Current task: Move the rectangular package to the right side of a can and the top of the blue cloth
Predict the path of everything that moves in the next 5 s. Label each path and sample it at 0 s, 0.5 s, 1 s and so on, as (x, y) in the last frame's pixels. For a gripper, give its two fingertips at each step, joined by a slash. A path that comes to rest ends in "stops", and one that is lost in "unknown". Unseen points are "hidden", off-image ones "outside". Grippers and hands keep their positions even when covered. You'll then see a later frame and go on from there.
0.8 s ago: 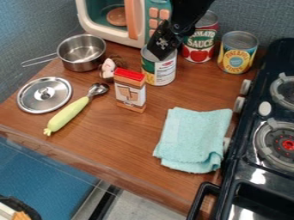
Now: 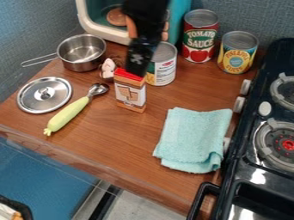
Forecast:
orange and white cracker box with red top: (130, 90) (130, 90) (130, 90) (130, 90) (130, 91) (130, 91) (129, 91) (126, 97) (157, 77) (197, 61) (213, 65)
black robot gripper: (134, 74)/(145, 53) (125, 76)/(138, 55) (135, 74)/(148, 54) (128, 81)/(141, 61) (122, 87)/(136, 67) (119, 93)/(132, 73) (116, 99)/(129, 79) (119, 97)/(124, 89) (151, 75)/(155, 68) (192, 60)/(196, 53) (208, 62)/(213, 56)

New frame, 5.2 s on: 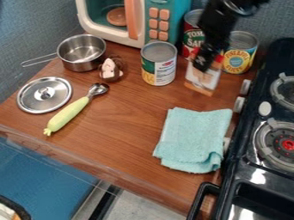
orange and white cracker box with red top: (204, 72) (197, 70) (195, 67) (196, 69) (196, 76) (196, 79) stops
black robot gripper: (199, 69)/(204, 62) (191, 68)/(196, 61) (189, 65)/(193, 58) (192, 68)/(196, 61) (192, 76)/(196, 68) (195, 71)/(200, 61) (200, 58)/(207, 45) (205, 45)/(214, 29) (189, 45)/(201, 28) (174, 44)/(186, 27) (167, 39)/(180, 24)

